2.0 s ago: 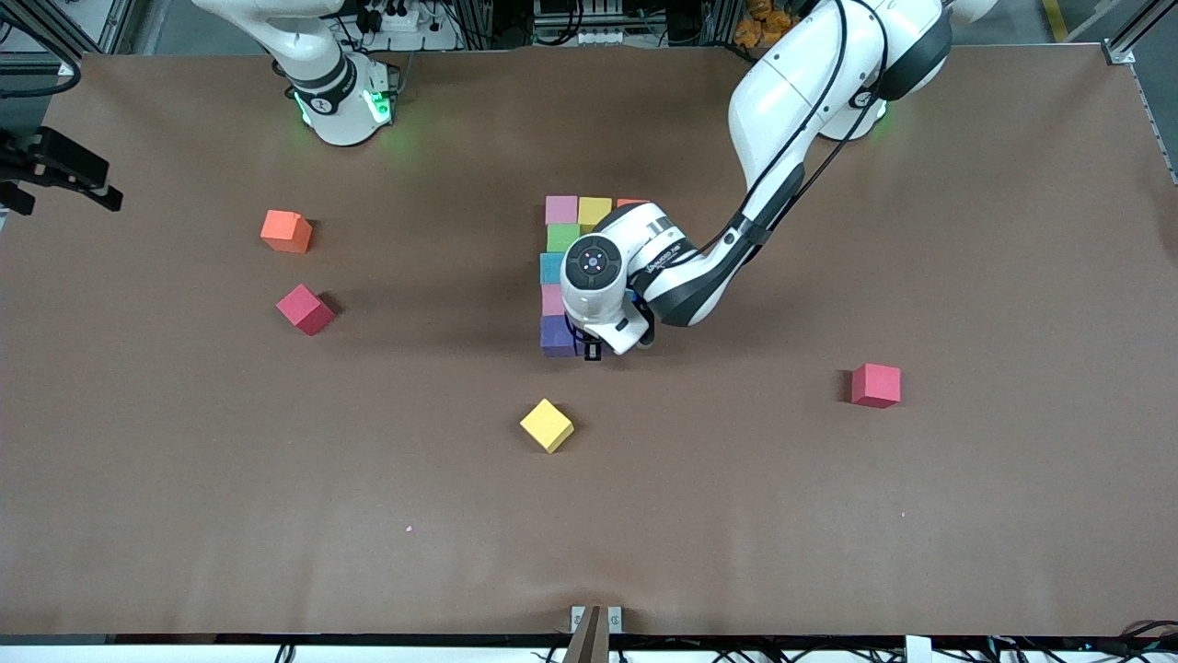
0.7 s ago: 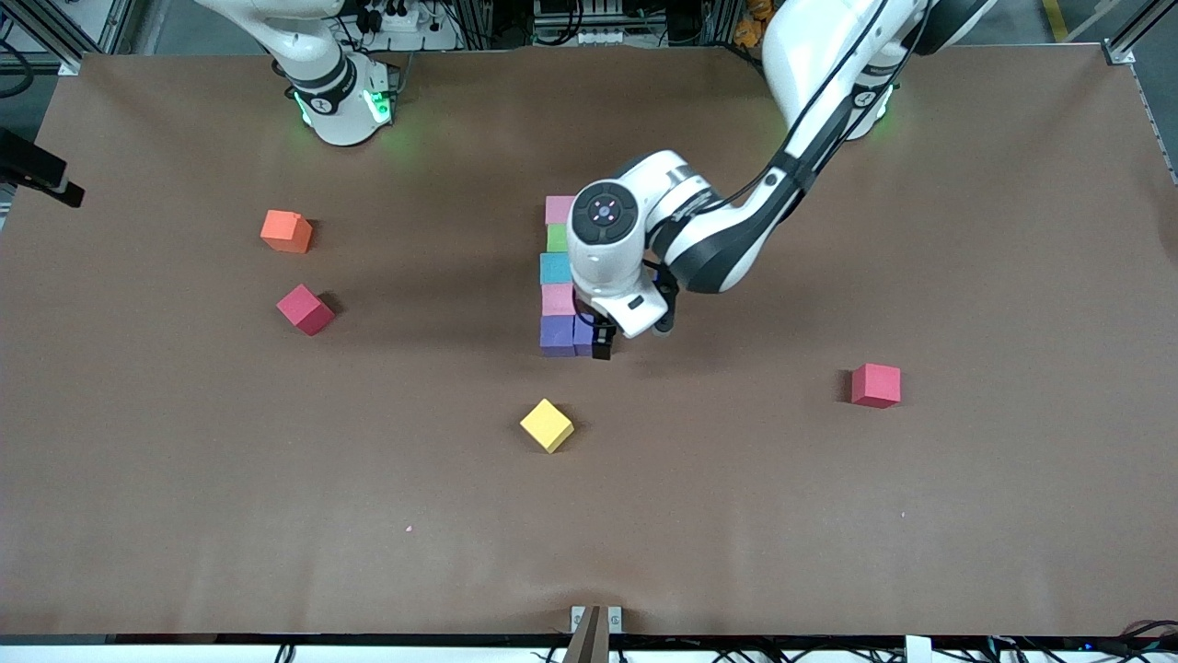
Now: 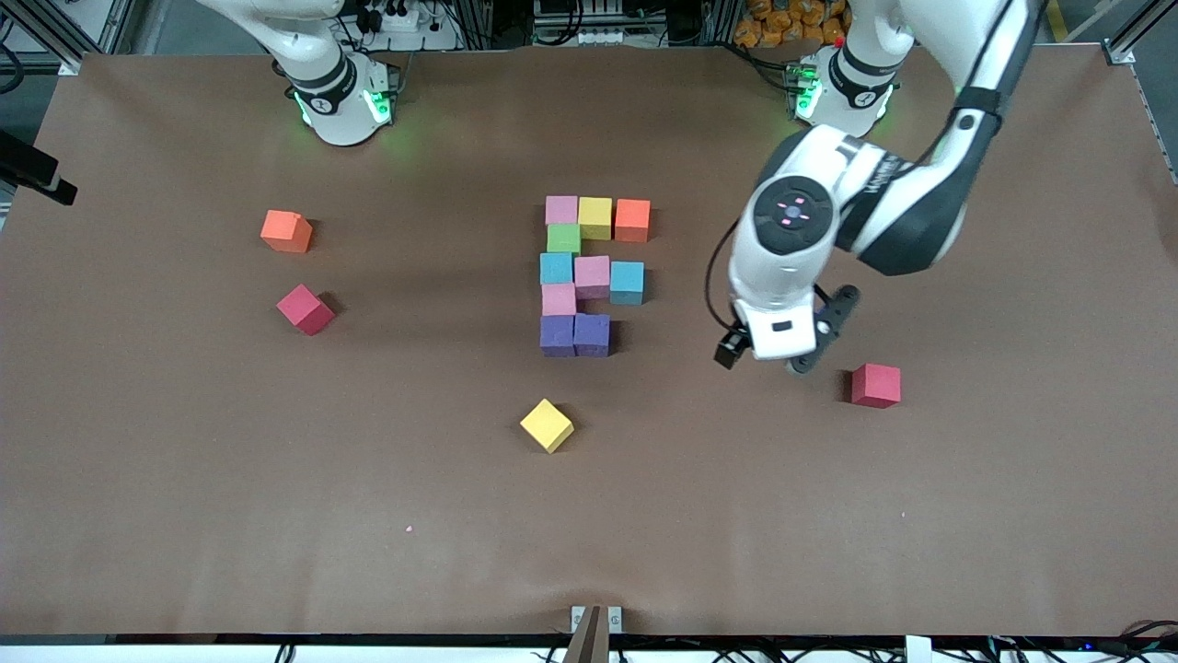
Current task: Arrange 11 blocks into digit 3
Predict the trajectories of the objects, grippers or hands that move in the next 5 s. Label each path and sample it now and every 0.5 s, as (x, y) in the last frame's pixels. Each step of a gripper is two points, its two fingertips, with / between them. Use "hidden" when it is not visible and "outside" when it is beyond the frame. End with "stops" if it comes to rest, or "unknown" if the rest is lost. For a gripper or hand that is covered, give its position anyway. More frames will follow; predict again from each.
red block: (876, 385) (876, 385) (876, 385) (876, 385) (876, 385) (876, 385) (876, 385) (875, 386) (864, 388) (846, 388) (774, 376)
robot's left gripper: (734, 355)/(768, 308) (813, 354)/(864, 323) (861, 339)/(921, 329) (877, 338)/(935, 339) (864, 359)/(919, 364) (874, 372)/(926, 374) (868, 377)/(920, 377) (860, 384)/(910, 385) (862, 387)/(896, 387) (833, 391)/(861, 386) (765, 385)/(789, 369)
robot's right gripper: outside/(73, 197) outside/(74, 198) (4, 193)/(83, 198) (6, 195)/(84, 199) (9, 196)/(87, 200) (17, 199)/(95, 202) stops

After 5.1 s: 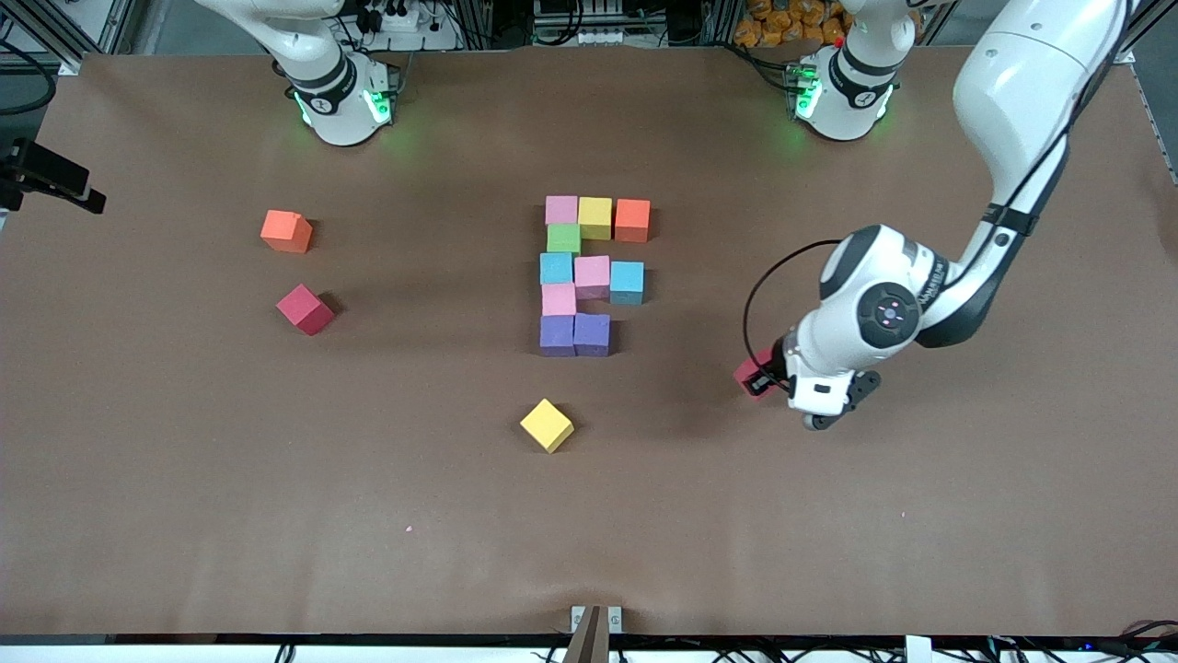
red block: (758, 374) (706, 357) (688, 352) (671, 347) (646, 341) (637, 344) stops
robot's left gripper: (753, 383)/(775, 366) (694, 371)/(707, 346) (687, 369)/(689, 339) (679, 362)/(674, 333) (648, 353)/(643, 325) (636, 357)/(633, 330) (632, 354)/(630, 327) (628, 349)/(627, 323) (629, 350)/(628, 324) (629, 352)/(627, 326) (627, 372)/(624, 325)
robot's right gripper: (25, 203)/(102, 206) (34, 207)/(109, 210) (34, 207)/(109, 210) (26, 206)/(100, 210) (25, 206)/(101, 210) (29, 208)/(106, 210) (45, 223)/(122, 217) (55, 233)/(132, 225) (72, 232)/(147, 223) (83, 234)/(157, 224) (91, 247)/(164, 237)

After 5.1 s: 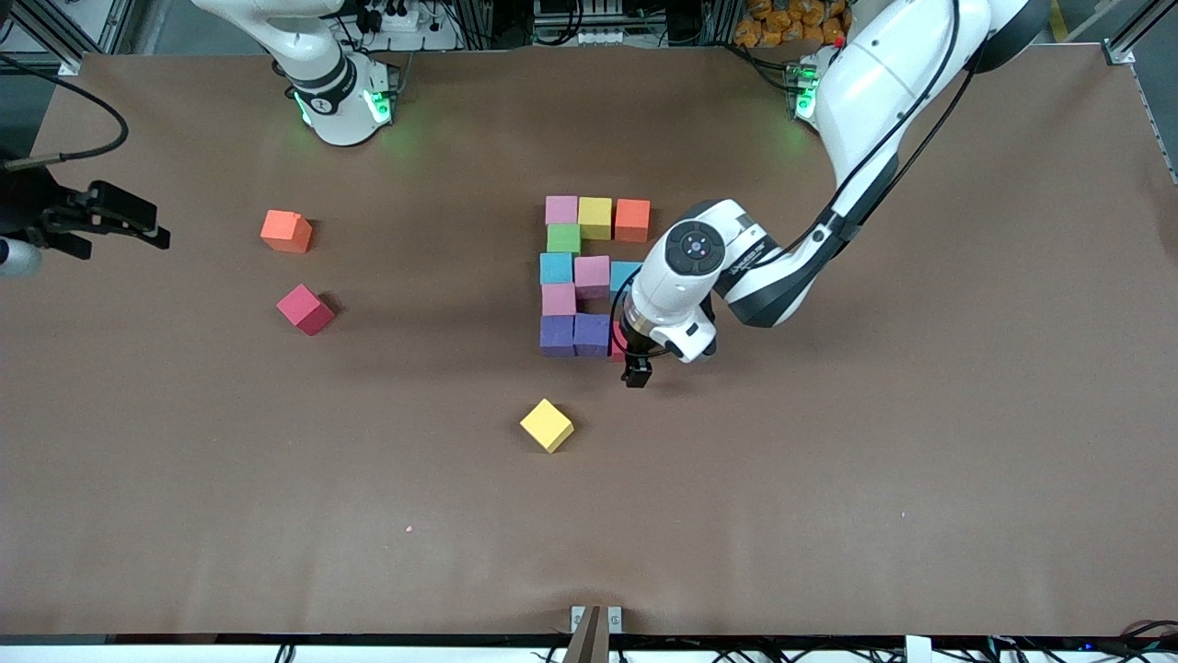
robot's left gripper: (627, 378)/(624, 330) (624, 379)/(634, 331) (639, 383)/(669, 342) (710, 389)/(753, 353) (777, 387)/(827, 353) (827, 372)/(883, 342) (887, 350)/(949, 325) (964, 311)/(1032, 292) (994, 254)/(1072, 242) (1006, 233)/(1090, 233) (1002, 235)/(1086, 236)
robot's right gripper: (94, 252)/(166, 242) (83, 269)/(154, 262) (77, 272)/(148, 266) (77, 272)/(148, 266) (77, 272)/(148, 266) (69, 274)/(142, 269) (75, 274)/(153, 269) (87, 274)/(165, 268) (97, 275)/(174, 267) stops

